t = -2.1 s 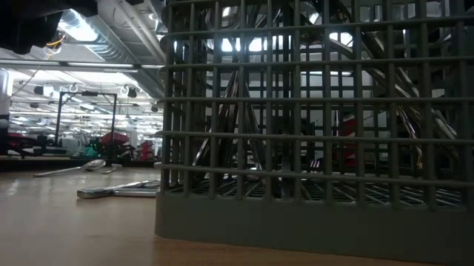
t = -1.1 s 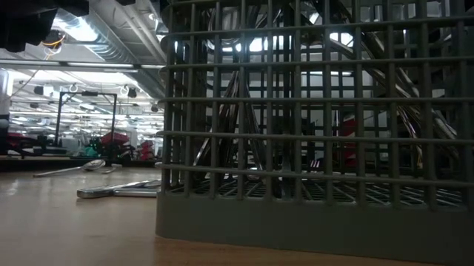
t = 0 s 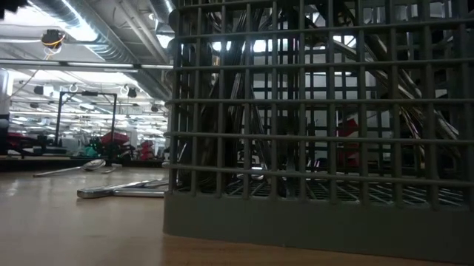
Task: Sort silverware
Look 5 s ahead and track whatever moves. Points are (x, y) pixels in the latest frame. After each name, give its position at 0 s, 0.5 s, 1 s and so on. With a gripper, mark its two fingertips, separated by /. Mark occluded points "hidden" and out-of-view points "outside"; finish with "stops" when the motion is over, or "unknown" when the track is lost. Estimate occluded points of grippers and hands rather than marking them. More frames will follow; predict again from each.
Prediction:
silver table knife: (120, 188) (120, 188) (120, 188) (120, 188) (120, 188) (118, 188) (104, 185) (89, 183) stops
robot's left gripper: outside (200, 7)/outside (138, 144)/(146, 136) (137, 164)/(145, 159) (140, 160)/(147, 153) (134, 177)/(141, 171) (112, 179)/(118, 176) (96, 162)/(99, 161) (111, 169)/(115, 170) (118, 171)/(127, 171) (117, 183)/(122, 185)
robot's right gripper: outside outside outside outside (299, 4)/(295, 6) (301, 3)/(297, 6) stops

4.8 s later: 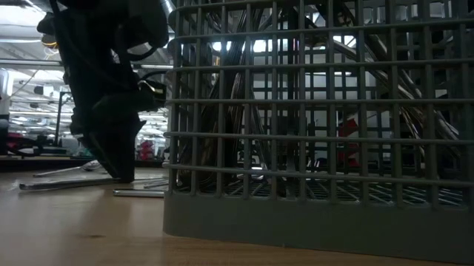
silver table knife: (89, 183) (89, 181) (91, 180) (99, 179) (106, 176) (104, 180) (104, 180) (104, 180) (98, 180) (91, 180) (88, 180)
robot's left gripper: (121, 179)/(128, 181) (112, 184)/(114, 185) (125, 176)/(126, 177) (130, 175)/(131, 176) (136, 160)/(137, 160) (136, 155)/(137, 154) (132, 162)/(134, 163) (137, 168)/(139, 169) (115, 176)/(116, 177) (78, 177)/(77, 179) (71, 178)/(70, 179)

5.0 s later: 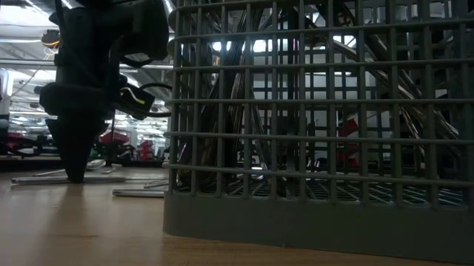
robot's left gripper: (71, 178)/(70, 179) (75, 178)/(75, 178) (76, 163)/(76, 163) (128, 157)/(128, 157) (129, 173)/(129, 175) (103, 182)/(102, 183) (94, 184)/(94, 184) (100, 183)/(100, 183) (106, 178)/(106, 179) stops

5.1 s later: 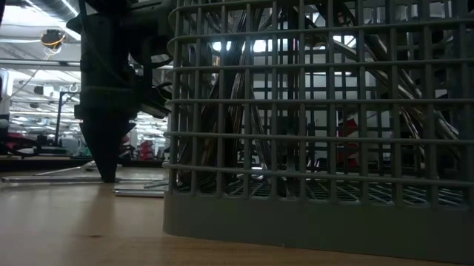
silver table knife: (83, 180) (82, 180) (82, 180) (82, 180) (83, 180) (81, 181) (81, 181) (84, 180) (85, 180) (91, 175) (107, 155)
robot's left gripper: (107, 177)/(107, 178) (108, 177)/(109, 178) (110, 176)/(111, 176) (111, 174)/(111, 174) (111, 173)/(111, 174) (114, 174)/(113, 175) (111, 180)/(110, 181) (111, 180)/(110, 181) (111, 180)/(110, 181) (119, 170)/(119, 170) (131, 154)/(131, 154)
robot's right gripper: (303, 1)/(298, 4) (302, 1)/(298, 4) (303, 1)/(298, 4) (306, 1)/(300, 4) (306, 1)/(300, 4) (312, 4)/(306, 8) outside (333, 46)/(330, 48) (352, 107)/(351, 107) stops

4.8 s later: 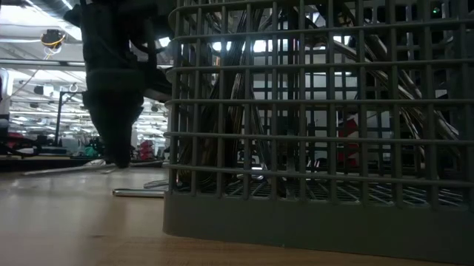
silver table knife: (98, 167) (121, 138) (167, 92) (204, 59) (228, 45) (237, 42) (238, 41) (238, 41) (238, 41) (240, 41) hidden
robot's left gripper: (124, 162)/(125, 162) (145, 132)/(146, 131) (194, 66)/(195, 63) (221, 33)/(221, 29) (228, 25)/(229, 23) (225, 25)/(227, 22) (225, 25)/(227, 23) (224, 26)/(226, 23) stops
robot's right gripper: (350, 106)/(348, 107) (350, 106)/(348, 106) (338, 96)/(337, 97) (305, 23)/(302, 30) outside outside outside/(251, 0) outside/(246, 0) (228, 1)/(231, 8) (230, 5)/(234, 12) (221, 1)/(224, 6)

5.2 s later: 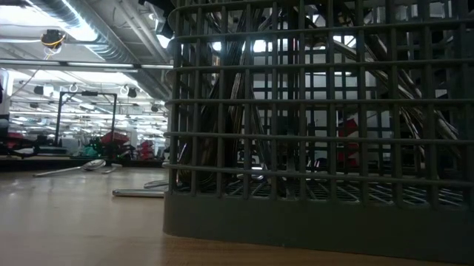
robot's left gripper: (224, 27)/(226, 25) (208, 56)/(210, 55) (187, 85)/(188, 85) (183, 94)/(184, 93) (191, 84)/(192, 83) (188, 78)/(189, 77) (188, 77)/(189, 76) (187, 79)/(189, 77) (178, 107)/(179, 106) (181, 108)/(182, 108) (192, 110)/(193, 109)
robot's right gripper: (217, 7)/(217, 7) outside outside outside outside outside outside outside outside (337, 73)/(337, 73) (331, 103)/(335, 105)

